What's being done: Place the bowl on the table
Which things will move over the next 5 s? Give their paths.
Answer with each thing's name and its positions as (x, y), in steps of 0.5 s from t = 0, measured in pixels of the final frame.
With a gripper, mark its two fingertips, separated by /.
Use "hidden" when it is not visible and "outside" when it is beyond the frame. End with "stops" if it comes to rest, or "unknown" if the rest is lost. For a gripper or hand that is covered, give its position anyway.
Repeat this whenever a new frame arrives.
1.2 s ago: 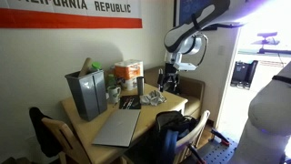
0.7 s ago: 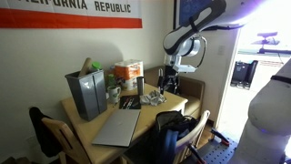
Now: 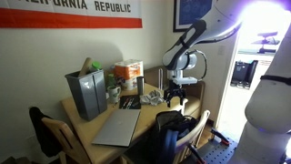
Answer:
dark round bowl: (170, 121) (170, 121) (170, 121) (171, 121) (171, 121) (171, 121) (167, 118) (161, 110) (155, 100) (155, 99) (157, 103)
gripper: (181, 105)/(169, 107) (186, 112)/(173, 114) (191, 117)/(179, 119) (196, 121)/(184, 124) (192, 123)/(186, 124) (187, 121)/(186, 121) (180, 111)/(178, 112) (170, 100)/(168, 100) (164, 88)/(162, 88) (168, 96)/(167, 96) (169, 99)/(168, 99)

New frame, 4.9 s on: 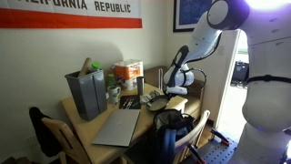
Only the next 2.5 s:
gripper: (169, 100)/(168, 99) (168, 100)/(167, 100) (168, 103)/(165, 103) (171, 104)/(162, 102) (169, 101)/(158, 100) (167, 93)/(156, 92)

